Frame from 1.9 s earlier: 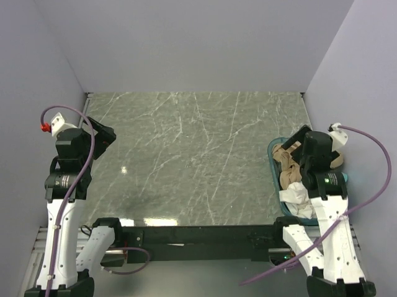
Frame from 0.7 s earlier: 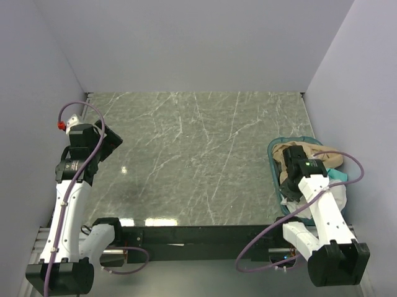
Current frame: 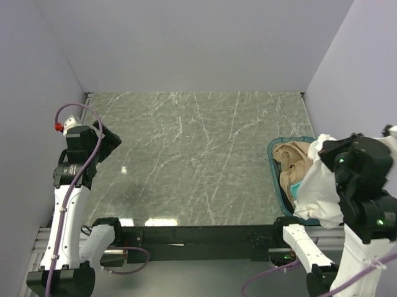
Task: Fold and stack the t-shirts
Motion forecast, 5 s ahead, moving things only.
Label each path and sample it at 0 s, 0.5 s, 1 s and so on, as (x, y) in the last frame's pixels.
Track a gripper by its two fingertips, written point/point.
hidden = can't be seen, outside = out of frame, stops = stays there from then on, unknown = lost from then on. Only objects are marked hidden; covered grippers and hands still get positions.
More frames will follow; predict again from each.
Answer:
white t-shirt with robot arm print: (320, 184) (296, 138) (214, 111) (186, 135) (187, 152) (187, 152) (188, 152) (189, 152) (189, 152) (183, 146) (176, 156)
robot's left gripper: (101, 153)/(118, 137) (99, 151)/(117, 135) (92, 150)/(109, 133) (93, 157)/(109, 139) (115, 162)/(128, 145) (119, 172)/(130, 157) (126, 157)/(126, 157) (125, 150)/(125, 150) (124, 151)/(124, 151) (108, 124)/(108, 124) (37, 104)/(37, 104)
robot's right gripper: (327, 140)/(327, 140) (311, 45)/(311, 45) (199, 43)/(199, 43) (227, 119)/(228, 119) (232, 141)/(248, 144) (218, 146)/(234, 143) (227, 150)/(233, 149) (223, 160)/(231, 158) (232, 160)/(232, 160) (248, 129)/(248, 129) (298, 118)/(298, 118)

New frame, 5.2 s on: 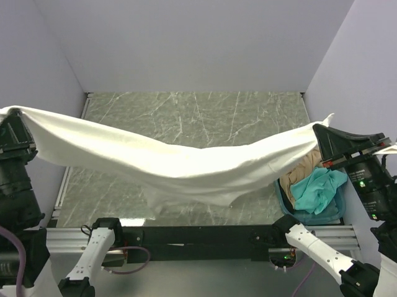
white t-shirt with robot arm print: (174, 164) (172, 161) (179, 159) (180, 159) (181, 160) (190, 158) (198, 157) stops
robot's left gripper: (16, 106)/(16, 106) (73, 72)/(76, 67) (103, 128)/(117, 113) (125, 135)/(139, 121) (137, 149)/(150, 137) (156, 171)/(173, 160) (123, 166)/(136, 149) (104, 184)/(112, 166) (108, 175)/(110, 171) (110, 174)/(110, 174) (112, 174)/(112, 174)
robot's right gripper: (313, 119)/(313, 119) (270, 100)/(270, 100) (238, 118)/(256, 119) (206, 172)/(224, 172) (212, 165)/(229, 168) (227, 138)/(242, 143) (234, 125)/(252, 129) (238, 157)/(255, 161) (237, 159)/(254, 163) (219, 185)/(236, 182) (213, 227)/(228, 218)

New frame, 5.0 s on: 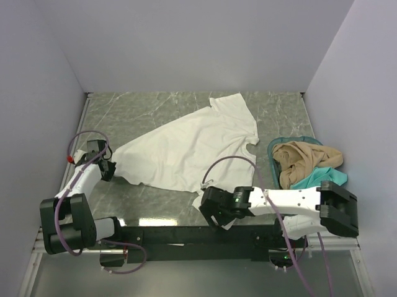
white t-shirt with robot arm print: (198, 157) (198, 157) (196, 152) (189, 129) (188, 124) (181, 168) (181, 176) (186, 176) (185, 176) (184, 179) (183, 183)
robot's left gripper: (112, 174)/(112, 174) (111, 174)/(111, 174) (112, 165)/(112, 165) (98, 117)/(98, 117) (46, 87)/(46, 87) (26, 82)/(26, 82) (107, 116)/(107, 116) (126, 122)/(126, 122) (124, 126)/(124, 126) (123, 135)/(123, 135) (117, 141)/(117, 141)
robot's right gripper: (212, 227)/(227, 217) (221, 223)/(223, 222) (232, 187)/(232, 187) (258, 108)/(258, 108) (326, 86)/(326, 86) (336, 103)/(336, 103) (246, 92)/(246, 92) (227, 107)/(227, 107) (235, 120)/(235, 120) (239, 139)/(239, 139) (244, 156)/(244, 156)

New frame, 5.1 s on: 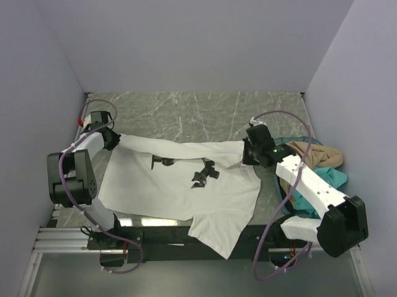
white t-shirt with robot arm print: (183, 184) (183, 185) (183, 185) (183, 185) (183, 178) (183, 172) (184, 167) (185, 162) stops
robot's left gripper: (117, 143)/(117, 143) (107, 158)/(118, 143) (115, 142)/(127, 126) (123, 150)/(135, 135) (124, 143)/(135, 128) (123, 140)/(134, 125) (121, 141)/(132, 127) (108, 135)/(119, 120) (101, 158)/(111, 138) (109, 199)/(116, 178) (109, 194)/(111, 190)
robot's right gripper: (244, 159)/(244, 159) (233, 180)/(244, 180) (226, 154)/(245, 155) (229, 156)/(246, 159) (227, 143)/(243, 147) (229, 140)/(245, 145) (229, 130)/(244, 135) (233, 117)/(248, 121) (239, 132)/(258, 136) (240, 156)/(258, 161) (240, 157)/(258, 162)

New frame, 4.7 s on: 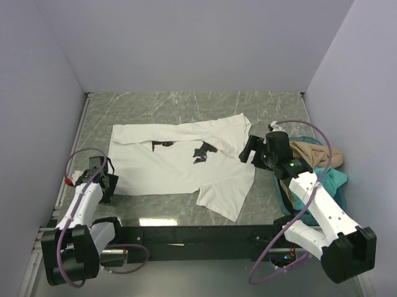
white t-shirt with robot arm print: (185, 162) (185, 162) (185, 162) (185, 162) (185, 162) (185, 159) (183, 154) (183, 150) (182, 147) stops
robot's left gripper: (109, 200)/(114, 185) (110, 191)/(110, 191) (110, 188)/(110, 188) (110, 187)/(110, 187) (110, 186)/(110, 186) (112, 181)/(112, 181) (110, 170)/(110, 170) (110, 161)/(110, 161) (110, 152)/(110, 152) (107, 153)/(115, 138) (105, 140)/(115, 122)
robot's right gripper: (240, 156)/(258, 161) (239, 162)/(258, 167) (216, 211)/(233, 203) (222, 221)/(233, 216) (228, 215)/(228, 215) (232, 195)/(232, 195) (232, 166)/(232, 166) (230, 147)/(230, 147) (233, 138)/(233, 138) (226, 130)/(229, 130) (226, 143)/(244, 144)

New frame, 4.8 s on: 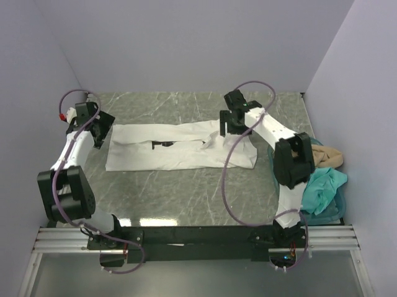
white t-shirt with robot arm print: (182, 146) (182, 145) (181, 144) (182, 148) (185, 160) stops
robot's left gripper: (103, 140)/(113, 122) (124, 132)/(136, 116) (132, 142)/(145, 128) (163, 189)/(178, 178) (157, 197)/(176, 187) (149, 193)/(168, 183) (149, 191)/(168, 182) (152, 201)/(171, 193) (138, 206)/(156, 192) (143, 211)/(147, 207) (148, 207)/(148, 207)
robot's right gripper: (225, 136)/(242, 135) (227, 160)/(245, 162) (227, 151)/(243, 154) (215, 119)/(231, 120) (210, 110)/(226, 112) (191, 172)/(209, 168) (192, 169)/(209, 166) (216, 153)/(233, 153) (209, 159)/(227, 157) (204, 177)/(222, 174) (190, 219)/(204, 206)

